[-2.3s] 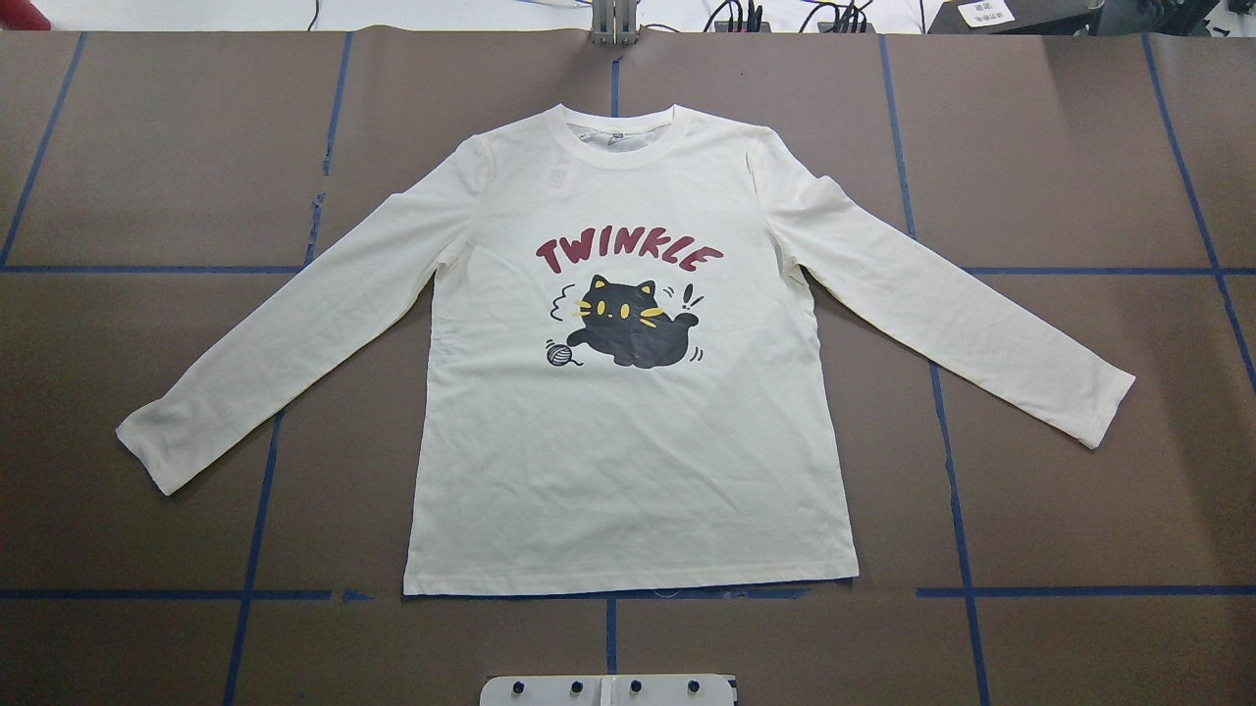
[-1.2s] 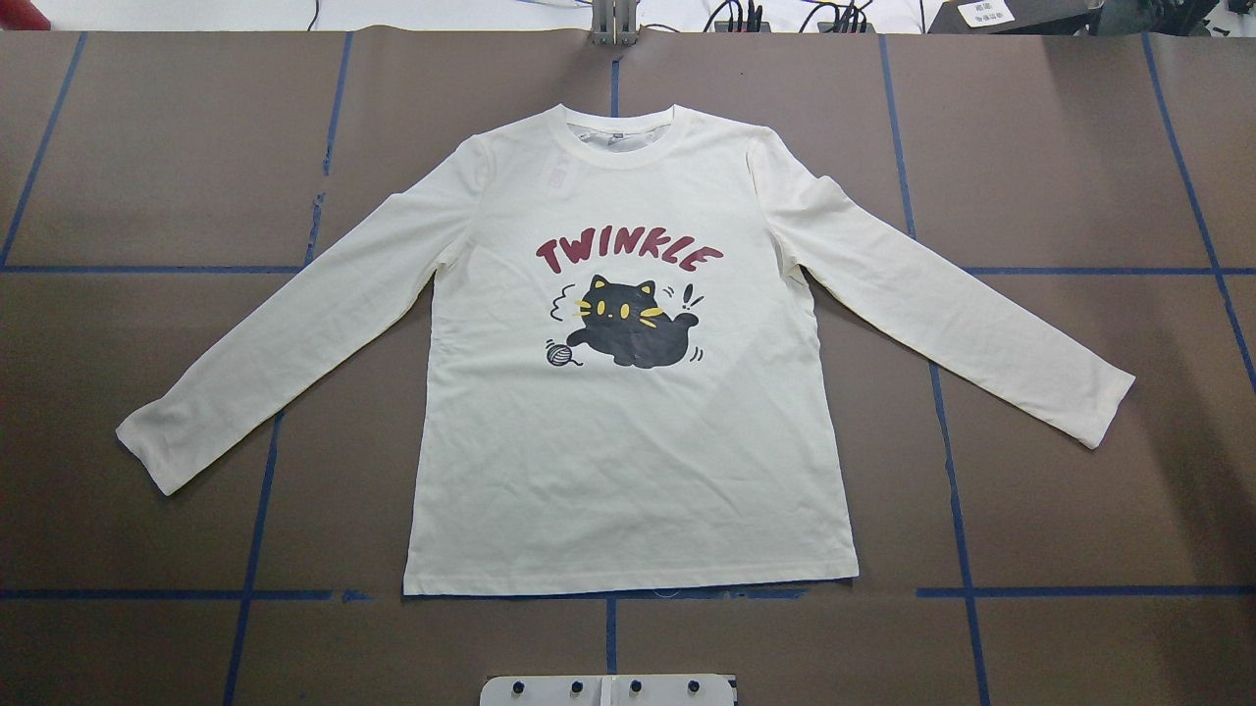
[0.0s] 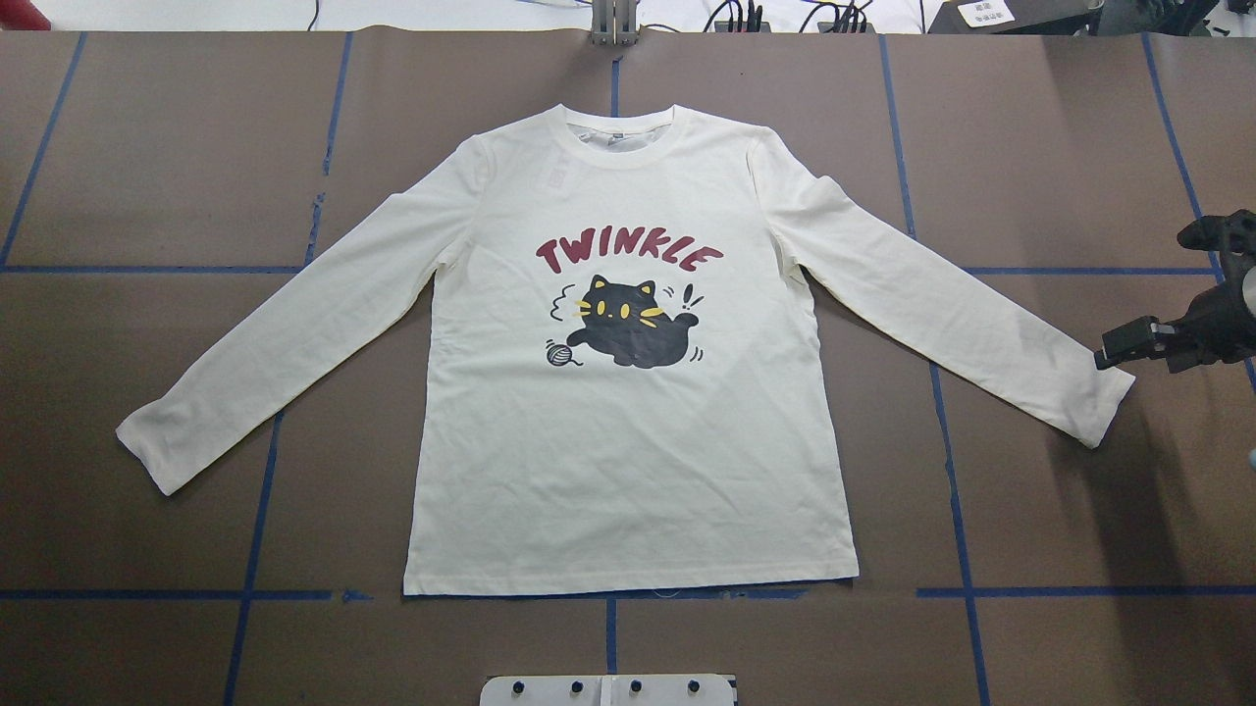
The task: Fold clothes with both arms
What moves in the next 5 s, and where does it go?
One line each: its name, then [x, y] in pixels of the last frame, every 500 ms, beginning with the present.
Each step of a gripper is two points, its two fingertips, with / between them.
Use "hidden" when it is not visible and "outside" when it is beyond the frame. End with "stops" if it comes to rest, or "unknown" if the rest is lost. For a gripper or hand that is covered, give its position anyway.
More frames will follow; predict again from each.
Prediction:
white long-sleeve shirt: [620, 351] [620, 351] [620, 351] [620, 351] [620, 351] [620, 351] [618, 351] [605, 347] [591, 347] stops
robot's right gripper: [1100, 362]/[1168, 364] [1074, 397]/[1141, 395] [1076, 405]/[1143, 403] [1080, 406]/[1145, 404] [1089, 408]/[1124, 407] [1091, 402]/[1093, 402] [1068, 360]/[1069, 360] [917, 217]/[918, 217] [660, 105]/[662, 105] [532, 203]/[534, 203] [498, 217]/[499, 217]

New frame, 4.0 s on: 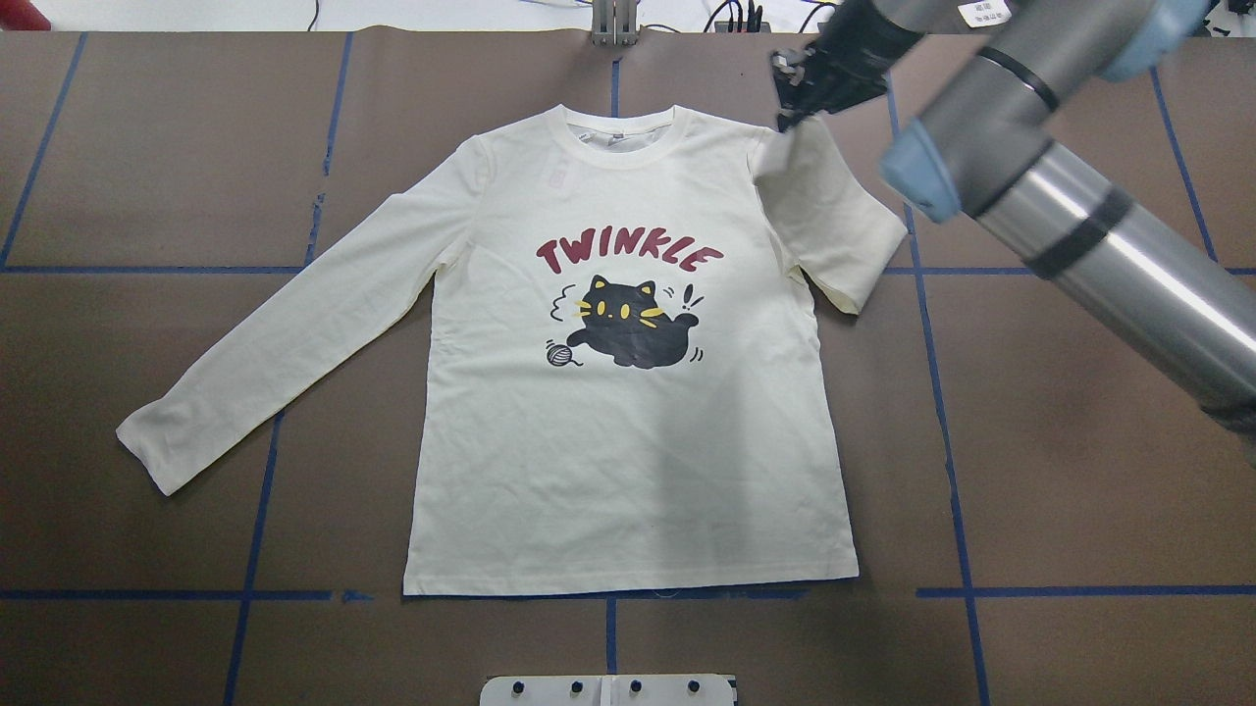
robot's left gripper: outside outside outside outside outside outside [14, 302]/[90, 285] [110, 388]/[181, 360] [113, 431]/[186, 404] [113, 452]/[185, 423] [108, 457]/[181, 429]
robot's right gripper: [659, 105]/[661, 105] [532, 203]/[533, 203] [498, 217]/[499, 217] [434, 221]/[458, 219] [407, 238]/[482, 235] [476, 231]/[555, 233] [665, 221]/[744, 218] [832, 237]/[912, 228] [859, 248]/[938, 239] stops

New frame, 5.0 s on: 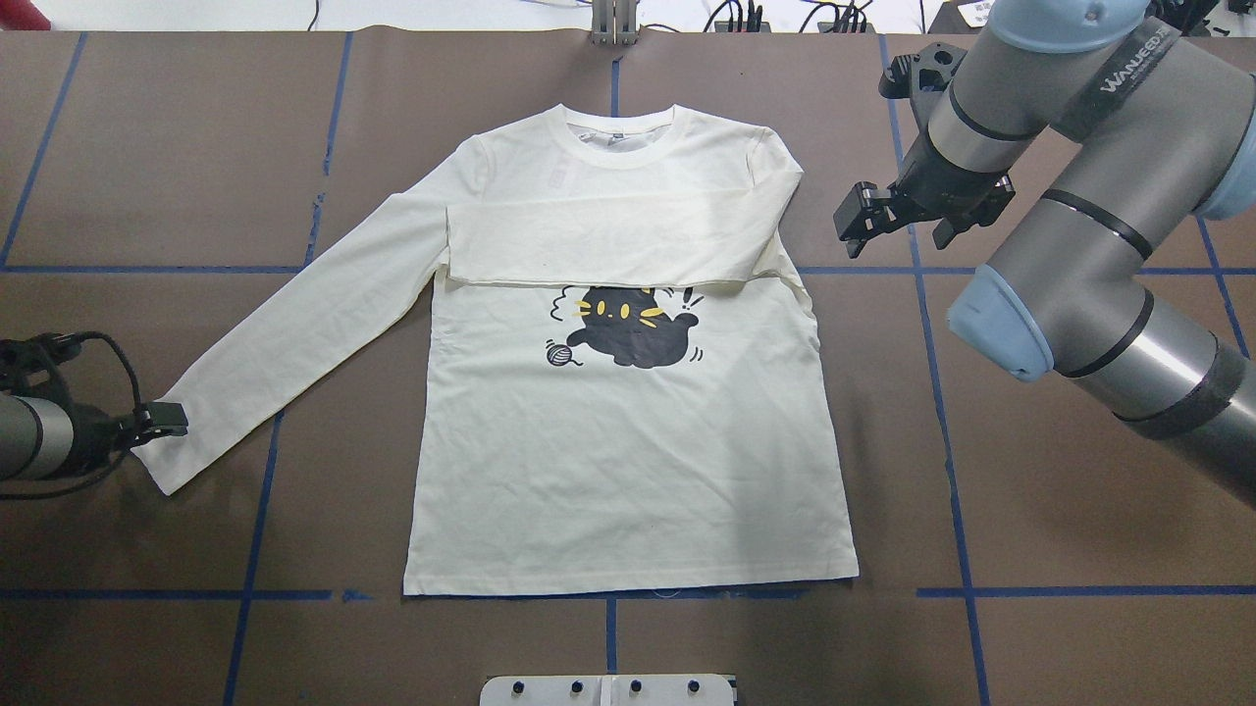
white long-sleeve shirt: [579, 355] [579, 355] [579, 355] [579, 355] [581, 355] [593, 352] [607, 350] [622, 350] stops
robot's left gripper: [108, 457]/[181, 428] [122, 455]/[179, 433] [147, 448]/[168, 440] [153, 446]/[165, 442] [174, 441]/[176, 440] [248, 367]/[250, 366] [368, 191]/[370, 191] [552, 70]/[554, 69] [688, 121]/[690, 120] [751, 179]/[754, 177] [737, 217]/[798, 185]
robot's right gripper: [853, 252]/[933, 244] [850, 252]/[930, 243] [849, 252]/[929, 243] [849, 252]/[929, 243] [858, 252]/[937, 243] [926, 250]/[1008, 245] [1023, 263]/[1108, 261] [1057, 265]/[1142, 265] [1059, 263]/[1144, 265] [1056, 261]/[1141, 263] [1044, 258]/[1128, 260]

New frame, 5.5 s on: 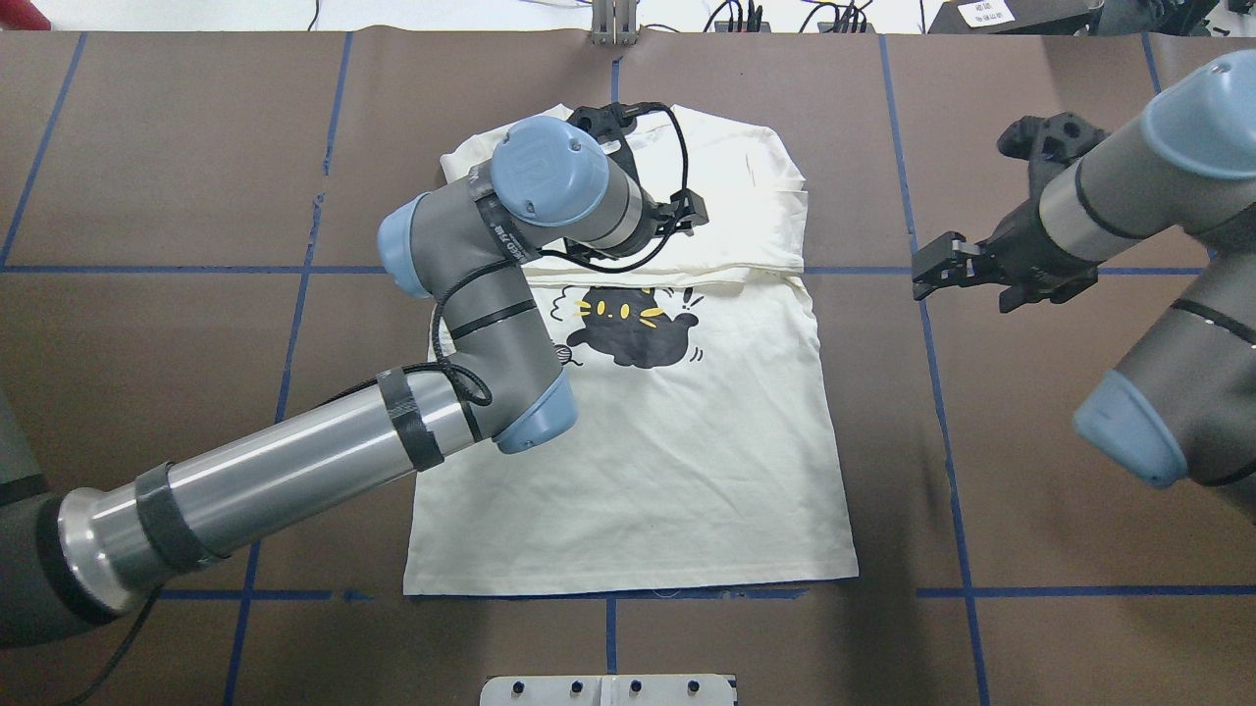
robot's left gripper: [616, 250]/[683, 229] [449, 266]/[530, 260] [390, 280]/[477, 279] [390, 283]/[477, 282] [389, 283]/[476, 282] [387, 285]/[473, 284] [352, 349]/[433, 339] [383, 512]/[460, 490] [387, 572]/[457, 547] [387, 576]/[445, 555] [395, 582]/[439, 566]
robot's right gripper: [920, 294]/[999, 305] [797, 415]/[872, 432] [786, 530]/[861, 546] [805, 545]/[879, 561] [820, 551]/[859, 559] [834, 556]/[836, 557] [821, 546]/[823, 547] [812, 539]/[814, 539] [810, 533]/[812, 534] stops

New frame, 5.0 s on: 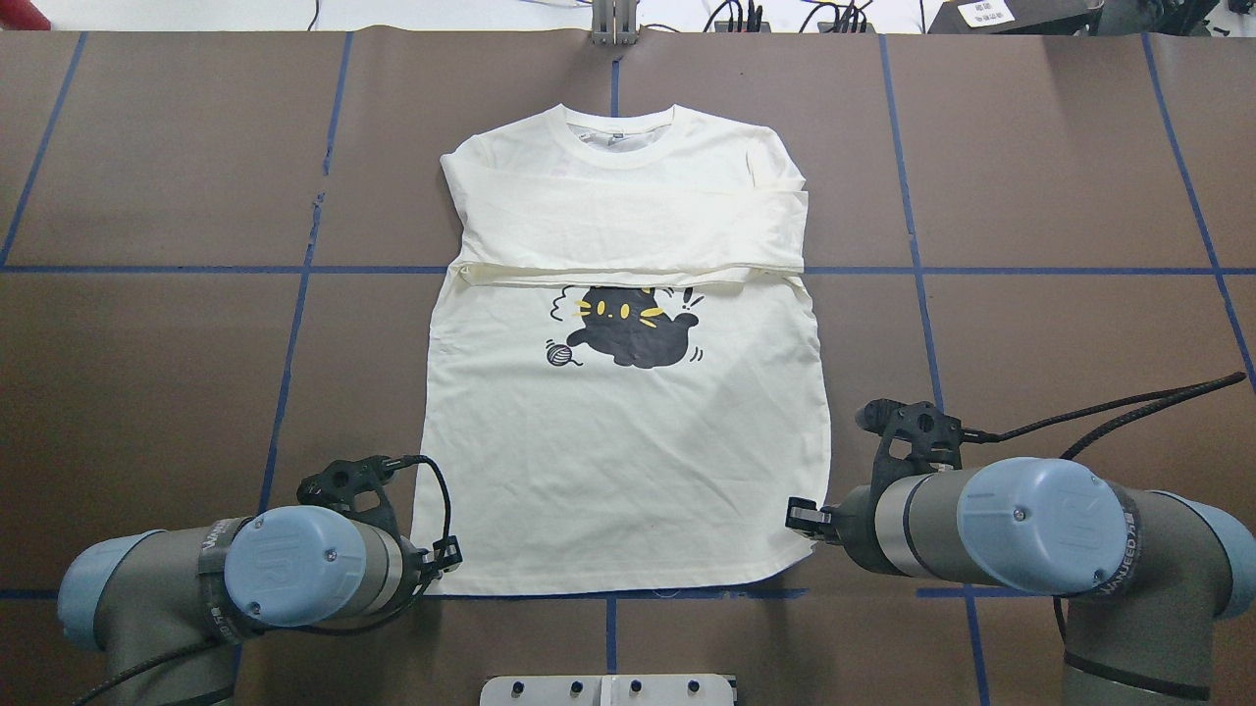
white long-sleeve shirt: [624, 355] [624, 355] [624, 358] [628, 399] [631, 440] [634, 480] [629, 467] [631, 400] [629, 365] [628, 352] [628, 341]
robot's left gripper: [394, 581]/[439, 565] [414, 579]/[428, 574] [421, 575]/[424, 574] [411, 577]/[414, 576] [411, 628]/[414, 628] outside [387, 684]/[390, 684] [368, 551]/[372, 550] [352, 423]/[355, 422] [384, 319]/[386, 318] [408, 259]/[411, 258]
robot's right gripper: [809, 527]/[811, 528] [811, 522]/[813, 523] [811, 522]/[813, 522] [828, 539]/[830, 539] [845, 614]/[847, 615] [890, 676]/[893, 677] [869, 601]/[871, 601] [883, 444]/[886, 445] [860, 321]/[862, 322] [835, 239]/[837, 240] [823, 217]/[825, 218]

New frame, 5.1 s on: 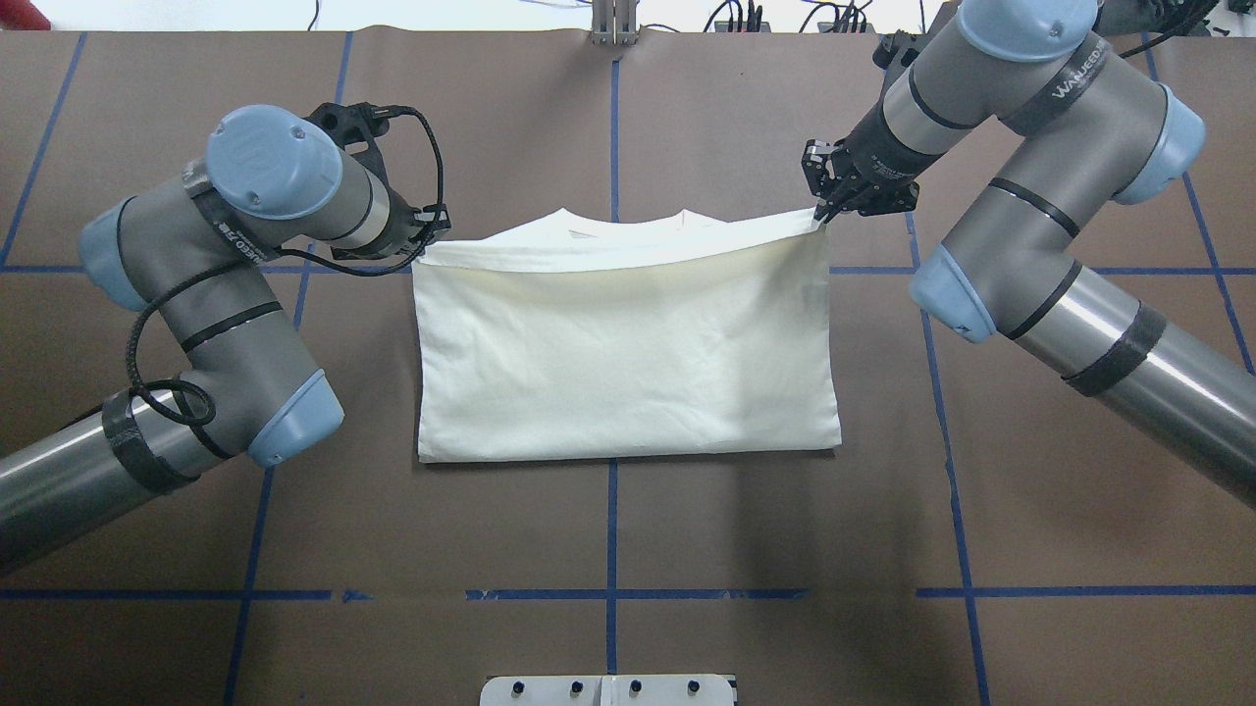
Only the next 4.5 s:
white long-sleeve shirt: [628, 339] [628, 335] [628, 333] [628, 335] [628, 335] [628, 335] [627, 335] [626, 335] [622, 343] [671, 412]
robot's left gripper: [414, 251]/[416, 250] [424, 237]/[426, 237] [434, 232]/[438, 231] [414, 229]/[448, 220] [379, 230]/[451, 211] stops
robot's right gripper: [821, 215]/[823, 216] [808, 210]/[810, 210] [803, 208]/[806, 210] [787, 206]/[826, 222] [765, 264]/[829, 285] [782, 357]/[848, 373] [792, 394]/[855, 407] [802, 414]/[824, 418] [818, 442]/[819, 442] [866, 596]/[867, 596]

